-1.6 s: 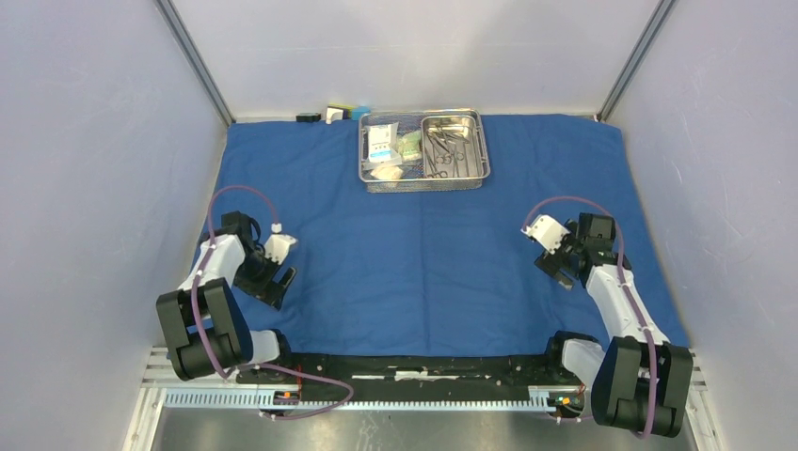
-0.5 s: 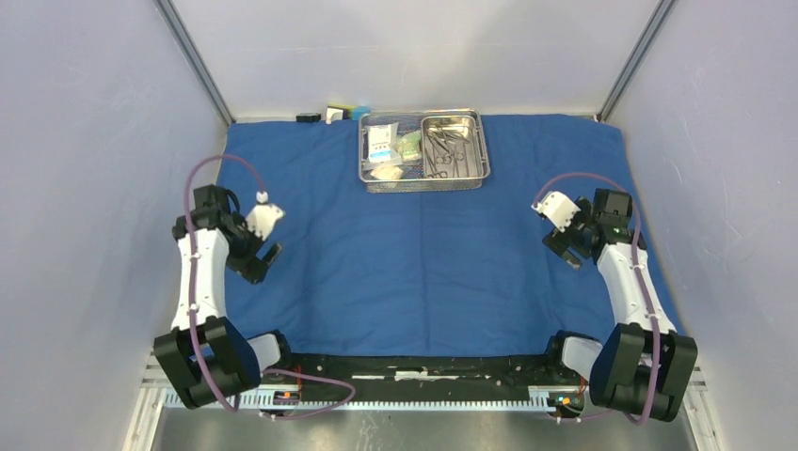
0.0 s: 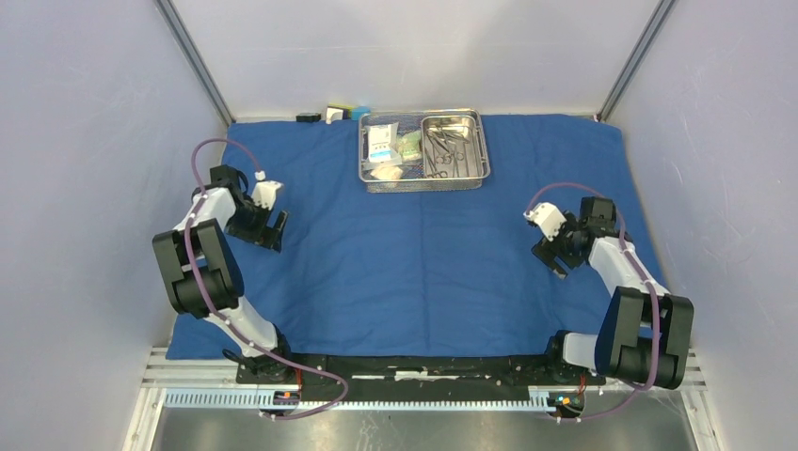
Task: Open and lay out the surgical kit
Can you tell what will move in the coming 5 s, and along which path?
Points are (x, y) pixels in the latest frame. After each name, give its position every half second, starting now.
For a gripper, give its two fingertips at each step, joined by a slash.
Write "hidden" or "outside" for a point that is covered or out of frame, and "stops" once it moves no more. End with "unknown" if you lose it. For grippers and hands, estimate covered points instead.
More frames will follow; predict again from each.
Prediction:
robot's left gripper: (252, 240)/(279, 250) (246, 253)/(274, 264) (239, 254)/(267, 265) (249, 201)/(278, 209) (262, 193)/(290, 198) (250, 190)/(279, 196) (240, 188)/(269, 194) (243, 189)/(273, 197) (280, 278)/(300, 301) (275, 289)/(290, 316) (272, 280)/(287, 309)
robot's right gripper: (552, 267)/(572, 244) (562, 278)/(581, 254) (566, 285)/(585, 260) (562, 216)/(591, 199) (571, 206)/(600, 195) (587, 213)/(616, 201) (601, 217)/(630, 205) (578, 207)/(608, 189) (555, 286)/(573, 259) (558, 288)/(573, 259) (560, 290)/(576, 262)

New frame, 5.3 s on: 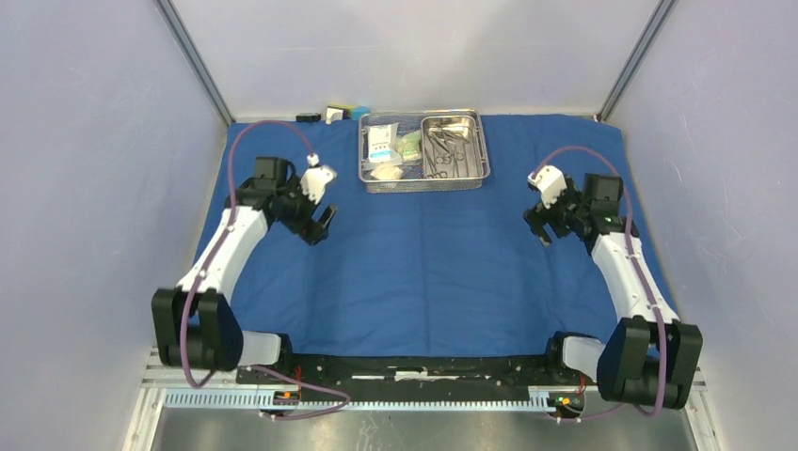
wire mesh basket: (423, 151) (423, 151) (423, 151) (423, 151) (400, 160) (363, 169) (346, 163) stops
steel tray with instruments: (450, 147) (450, 147) (450, 147) (450, 147) (427, 155) (392, 164) (375, 158) stops
green packet: (409, 147) (409, 147) (409, 147) (409, 147) (386, 156) (351, 164) (334, 159) stops
white pouch with teal label: (382, 145) (382, 145) (382, 145) (382, 145) (358, 155) (324, 162) (308, 158) stops
beige gauze packet: (387, 172) (387, 172) (387, 172) (387, 172) (364, 183) (327, 192) (312, 188) stops
robot's left gripper: (303, 215)/(326, 234) (348, 161)/(370, 162) (362, 168)/(378, 166) (365, 171)/(373, 169) (345, 181)/(352, 180) (301, 190)/(307, 188) (288, 182)/(295, 181) (287, 179)/(294, 178) (288, 178)/(294, 177) (290, 178)/(297, 177) (280, 167)/(305, 163)
robot's right gripper: (531, 228)/(556, 205) (490, 156)/(513, 145) (481, 161)/(497, 156) (479, 165)/(486, 163) (462, 170)/(468, 168) (420, 185)/(425, 182) (404, 177)/(408, 175) (402, 178)/(407, 176) (402, 179)/(407, 176) (403, 180)/(410, 177) (429, 170)/(446, 155)

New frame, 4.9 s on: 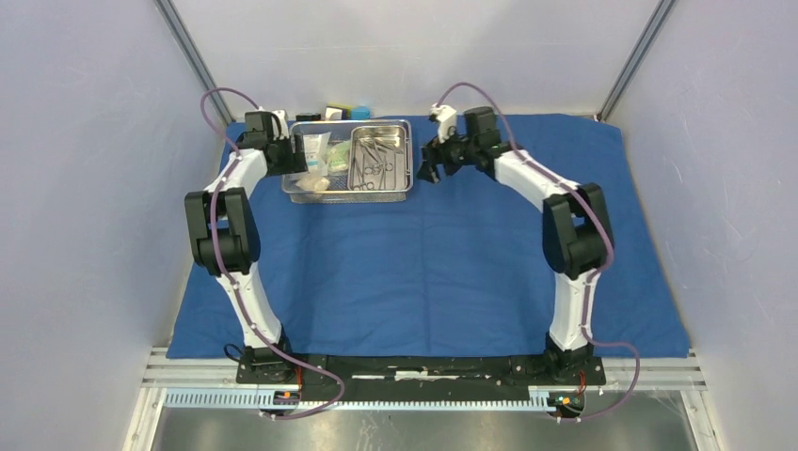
green packet: (337, 157) (337, 157) (337, 157) (337, 157) (337, 157) (335, 154) (323, 158) (298, 256) (293, 265) (284, 268) (276, 269)
robot's left gripper: (281, 172)/(306, 168) (307, 132)/(329, 132) (315, 152)/(334, 152) (325, 153)/(341, 153) (330, 161)/(346, 161) (338, 159)/(338, 159) (319, 163)/(319, 163) (292, 260)/(292, 260) (289, 268)/(289, 268) (274, 269)/(274, 269) (272, 275)/(272, 275)
robot's right gripper: (419, 175)/(435, 160) (467, 185)/(485, 166) (476, 201)/(494, 183) (476, 202)/(494, 184) (477, 202)/(495, 184) (477, 202)/(495, 185) (476, 203)/(494, 186) (474, 207)/(491, 190) stops

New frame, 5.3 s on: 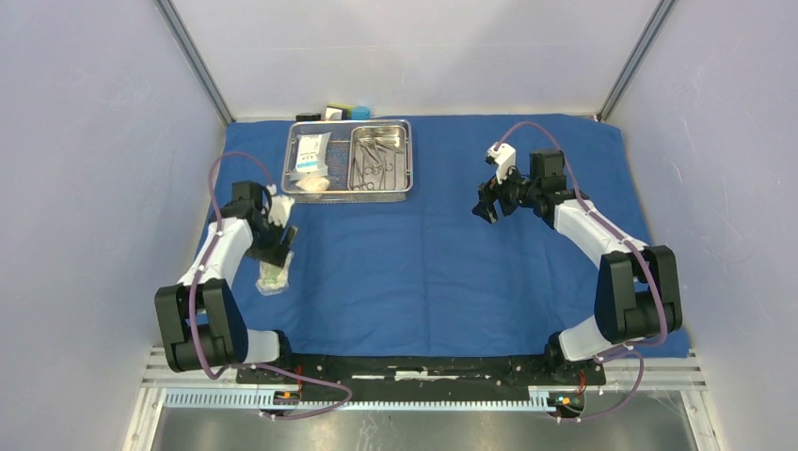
white pouch with teal label: (312, 154) (312, 154) (312, 154) (311, 154) (309, 147) (304, 180) (316, 233) (333, 258) (337, 265) stops
robot's left gripper: (258, 257)/(282, 265) (285, 165)/(312, 173) (303, 155)/(328, 160) (308, 160)/(319, 162) (314, 154)/(314, 154) (301, 172)/(301, 172) (317, 239)/(317, 239) (334, 261)/(334, 261) (333, 269)/(340, 269) (332, 270)/(354, 270) (331, 261)/(360, 261)

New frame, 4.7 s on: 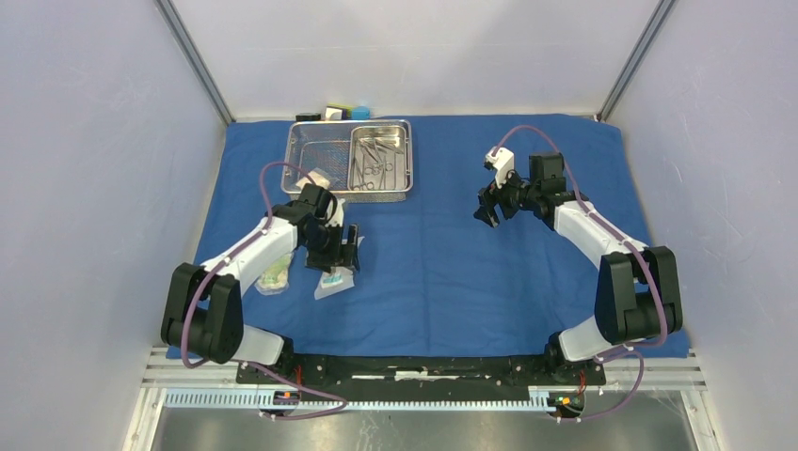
beige gauze packet: (313, 182) (313, 182) (313, 182) (313, 182) (313, 182) (313, 182) (310, 183) (304, 174) (301, 238) (305, 266) (305, 271)
robot's left gripper: (331, 269)/(358, 269) (336, 262)/(362, 262) (344, 268)/(369, 267) (348, 243)/(375, 243) (321, 174)/(349, 173) (307, 169)/(333, 172) (309, 184)/(326, 187) (305, 164)/(317, 167) (301, 227)/(315, 231) (305, 255)/(319, 259) (301, 262)/(319, 267)

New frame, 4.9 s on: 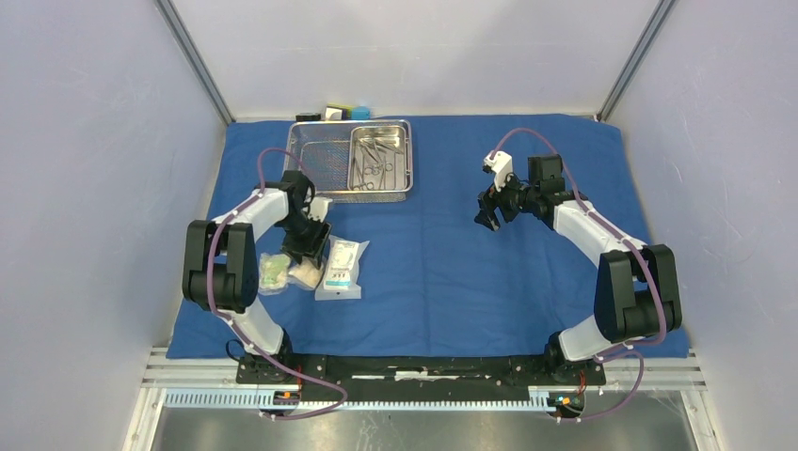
robot's left gripper: (302, 262)/(319, 267) (295, 242)/(320, 249) (306, 242)/(327, 247) (302, 254)/(318, 258) (291, 244)/(314, 251) (283, 196)/(315, 204) (300, 172)/(330, 177) (329, 147)/(358, 153) (358, 142)/(385, 144) (369, 163)/(390, 165) (373, 171)/(388, 173)
robot's right gripper: (475, 219)/(491, 200) (475, 219)/(491, 200) (476, 216)/(492, 197) (476, 215)/(492, 195) (476, 215)/(492, 195) (482, 195)/(504, 170) (497, 181)/(527, 159) (491, 194)/(518, 173) (487, 206)/(512, 184) (487, 212)/(511, 189) (488, 212)/(511, 190)

